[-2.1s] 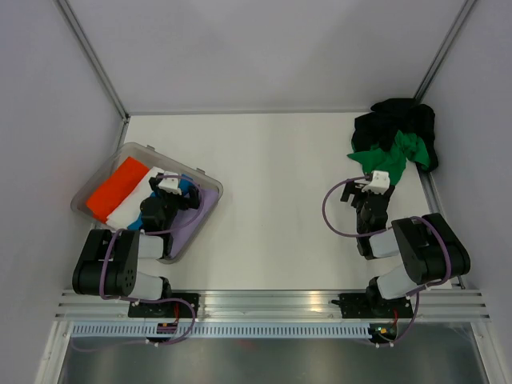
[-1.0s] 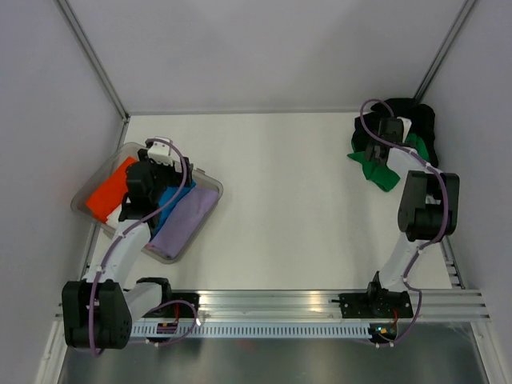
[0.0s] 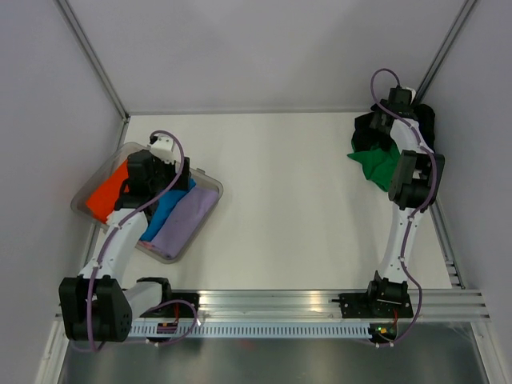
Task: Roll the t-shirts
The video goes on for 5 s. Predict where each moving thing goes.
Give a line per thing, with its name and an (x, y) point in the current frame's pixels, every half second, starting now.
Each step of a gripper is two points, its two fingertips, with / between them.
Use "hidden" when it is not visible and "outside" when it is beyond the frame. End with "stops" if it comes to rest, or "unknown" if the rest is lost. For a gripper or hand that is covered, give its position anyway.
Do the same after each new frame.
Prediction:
black t-shirt: (397, 130) (400, 115) (404, 100) (409, 70) (326, 129) (291, 165) (293, 174) (293, 173) (274, 182) (254, 210) (269, 241)
green t-shirt: (389, 161) (384, 159) (380, 157) stops
robot's left gripper: (164, 168)/(189, 173) (163, 170)/(188, 175) (160, 168)/(186, 174) (165, 173)/(190, 180) (175, 172)/(198, 182) (190, 168)/(209, 179) (189, 172)/(208, 183) (186, 178)/(206, 189) (185, 179)/(205, 191) (184, 177)/(204, 189) (228, 210)/(236, 232)
robot's right gripper: (378, 126)/(393, 132) (385, 133)/(385, 133) (412, 87)/(412, 87) (451, 2)/(451, 2) (340, 19)/(340, 19) (310, 136)/(331, 140) (266, 212)/(288, 206) (273, 227)/(273, 227) (250, 183)/(250, 183) (291, 115)/(291, 115) (351, 179)/(351, 179)

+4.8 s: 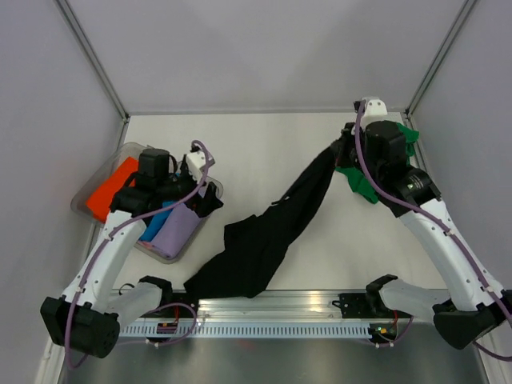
black t-shirt: (264, 236) (274, 245) (274, 246) (274, 246) (277, 240) (290, 218) (305, 165) (299, 152) (298, 168) (301, 179) (305, 189)
robot's left gripper: (207, 184)/(222, 202) (220, 243)/(224, 260) (208, 264)/(211, 282) (211, 269)/(211, 269) (218, 257)/(218, 257) (221, 217)/(221, 217) (212, 95)/(212, 95) (214, 156)/(214, 156) (228, 210)/(228, 210) (224, 227)/(224, 227) (216, 237)/(216, 237)
robot's right gripper: (334, 144)/(334, 144) (352, 183)/(352, 183) (349, 184)/(349, 184) (348, 184)/(348, 184) (350, 182)/(350, 182) (356, 171)/(356, 171) (366, 52)/(366, 52) (376, 142)/(376, 142) (370, 203)/(370, 203) (382, 212)/(382, 212) (406, 212)/(406, 212)

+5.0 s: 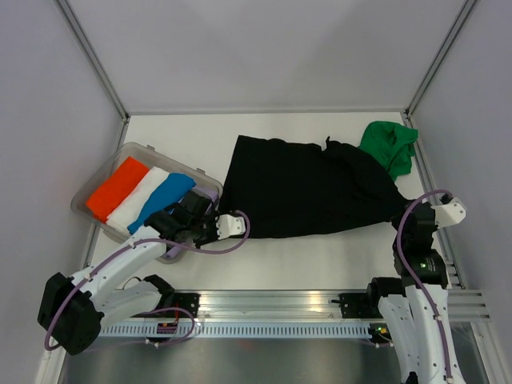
black t-shirt: (305, 189) (305, 194) (305, 196) (304, 193) (331, 182) (340, 201) (327, 222) (323, 200) (331, 175) (330, 134) (317, 114)
green t-shirt: (378, 159) (378, 159) (378, 159) (378, 159) (378, 159) (378, 159) (377, 155) (379, 135) (381, 130) (382, 126) (383, 124)
robot's left gripper: (216, 236)/(216, 236) (213, 237)/(215, 252) (216, 241)/(217, 260) (217, 249)/(217, 249) (223, 185)/(223, 185) (201, 134)/(201, 134) (234, 193)/(234, 193) (248, 188)/(248, 188) (259, 164)/(259, 164) (223, 102)/(223, 102) (211, 94)/(211, 94)
robot's right gripper: (406, 211)/(406, 211) (390, 209)/(405, 229) (374, 222)/(390, 243) (376, 228)/(376, 228) (420, 156)/(420, 156) (420, 147)/(420, 147) (370, 209)/(370, 209) (360, 163)/(360, 163) (361, 139)/(361, 139) (408, 48)/(408, 48) (392, 86)/(392, 86)

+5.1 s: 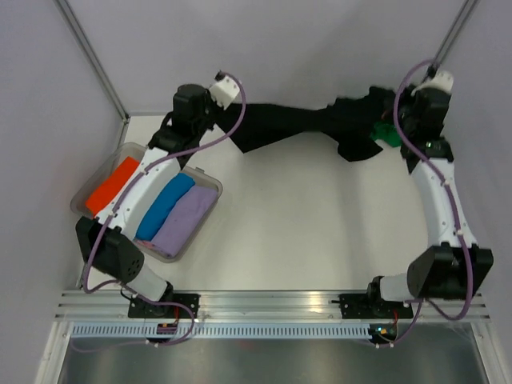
black t-shirt: (316, 122) (306, 189) (306, 190) (306, 190) (317, 185) (321, 180) (320, 177) (322, 180) (324, 183) stops
robot's left gripper: (213, 103)/(213, 103) (225, 202)/(225, 202) (225, 211)/(225, 211) (226, 216)/(226, 216) (225, 195)/(225, 195) (214, 150)/(214, 150) (199, 63)/(199, 63) (214, 122)/(214, 122) (225, 192)/(225, 192) (223, 191)/(225, 198) (231, 190)/(233, 194)
robot's right gripper: (389, 101)/(389, 101) (374, 206)/(392, 221) (380, 215)/(394, 227) (381, 233)/(382, 233) (403, 202)/(403, 202) (431, 181)/(431, 181) (419, 55)/(419, 55) (409, 134)/(409, 134) (389, 226)/(396, 232) (403, 206)/(412, 215) (403, 196)/(412, 204)

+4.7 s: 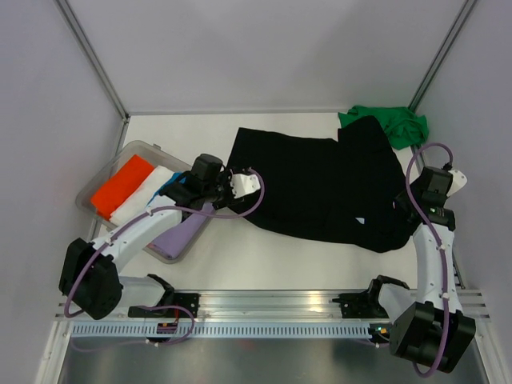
robot's left gripper: (229, 184)/(233, 197) (224, 202)/(225, 206) (213, 216)/(215, 222) (216, 217)/(218, 225) (217, 197)/(221, 207) (216, 199)/(220, 209) (237, 194)/(239, 201) (242, 197)/(245, 207) (247, 197)/(251, 212) (241, 201)/(244, 217) (233, 207)/(234, 223)
robot's right gripper: (405, 196)/(414, 205) (403, 195)/(411, 203) (397, 200)/(407, 208) (395, 199)/(410, 212) (382, 211)/(396, 224) (390, 203)/(390, 203) (391, 178)/(391, 178) (407, 171)/(407, 171) (413, 171)/(414, 171) (371, 179)/(382, 186) (344, 220)/(356, 225)

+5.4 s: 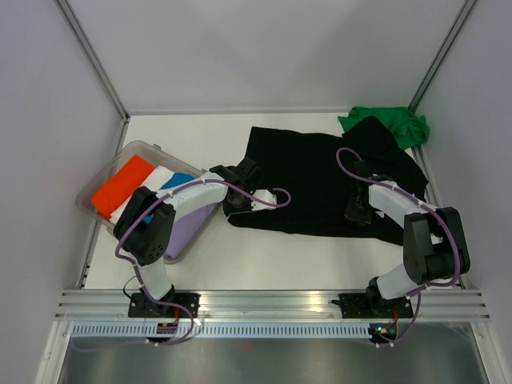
black t-shirt: (333, 182) (333, 182) (333, 182) (331, 183) (331, 182) (333, 179) (334, 176) (334, 173) stops
robot's left gripper: (233, 210)/(233, 213) (232, 209)/(232, 215) (241, 213)/(241, 228) (238, 221)/(237, 236) (236, 230)/(236, 230) (242, 217)/(242, 217) (246, 191)/(246, 191) (242, 186)/(242, 186) (244, 179)/(244, 179) (246, 173)/(246, 173) (239, 167)/(244, 175)
robot's right gripper: (353, 223)/(356, 225) (361, 220)/(361, 220) (381, 215)/(381, 215) (415, 216)/(415, 216) (416, 216)/(416, 216) (419, 212)/(419, 212) (420, 187)/(420, 187) (417, 171)/(417, 171) (410, 171)/(410, 171) (410, 169)/(410, 169) (402, 166)/(416, 170)

